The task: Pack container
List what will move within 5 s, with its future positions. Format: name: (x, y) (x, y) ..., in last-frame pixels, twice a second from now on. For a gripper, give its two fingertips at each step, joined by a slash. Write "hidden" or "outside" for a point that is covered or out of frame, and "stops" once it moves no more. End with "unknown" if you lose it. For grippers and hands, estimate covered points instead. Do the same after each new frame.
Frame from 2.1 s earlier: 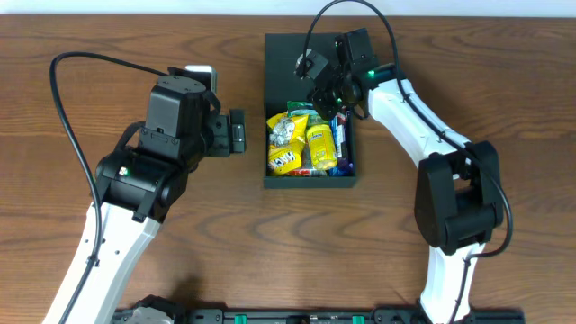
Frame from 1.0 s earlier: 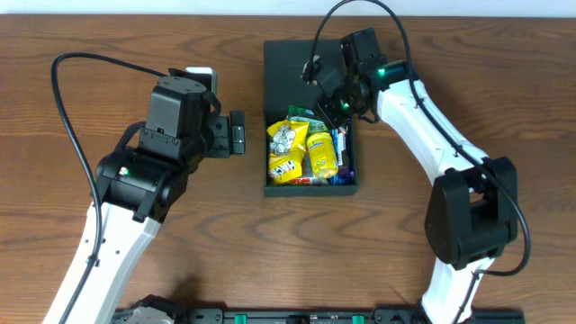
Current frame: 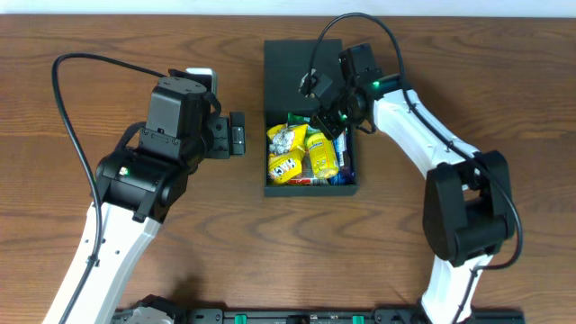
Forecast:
dark green box with hinged lid: (310, 119) (310, 120) (310, 120) (310, 120) (310, 114) (311, 118) (311, 147) (311, 159) stops
robot's left gripper: (195, 113)/(245, 118) (205, 114)/(233, 116) (227, 92)/(228, 92) (252, 89)/(252, 89) (271, 86)/(271, 86) (272, 77)/(273, 77) (266, 68)/(266, 68) (269, 90)/(270, 90) (290, 135)/(290, 135) (317, 166)/(317, 166) (314, 167)/(315, 168)
robot's right gripper: (312, 123)/(312, 123) (314, 102)/(314, 102) (372, 98)/(372, 98) (355, 97)/(355, 97) (339, 92)/(339, 92) (349, 69)/(349, 69) (355, 77)/(355, 77) (357, 98)/(357, 98) (375, 124)/(375, 124) (361, 188)/(361, 188) (341, 203)/(341, 203)

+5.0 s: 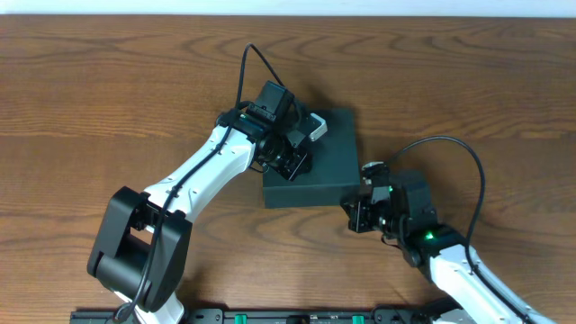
robot's left gripper: (314, 167)/(315, 168) (314, 167)/(314, 168) (307, 156)/(308, 156) (238, 130)/(239, 130) (217, 167)/(225, 172) (204, 163)/(242, 180) (205, 178)/(243, 193) (166, 171)/(213, 183) (164, 190)/(206, 195) stops
robot's right gripper: (341, 203)/(341, 203) (331, 198)/(331, 198) (338, 191)/(338, 191) (390, 181)/(390, 181) (390, 190)/(412, 186) (381, 194)/(420, 188) (381, 194)/(420, 188) (381, 194)/(420, 188) (381, 194)/(420, 188) (381, 194)/(420, 188) (390, 192)/(434, 186)

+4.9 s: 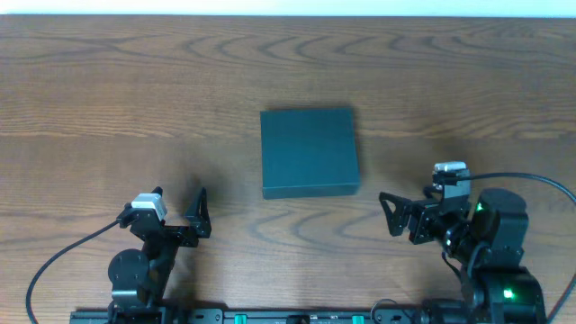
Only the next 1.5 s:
robot's right gripper: (382, 195)/(423, 189) (393, 202)/(436, 198) (396, 198)/(442, 193) (396, 198)/(442, 193)

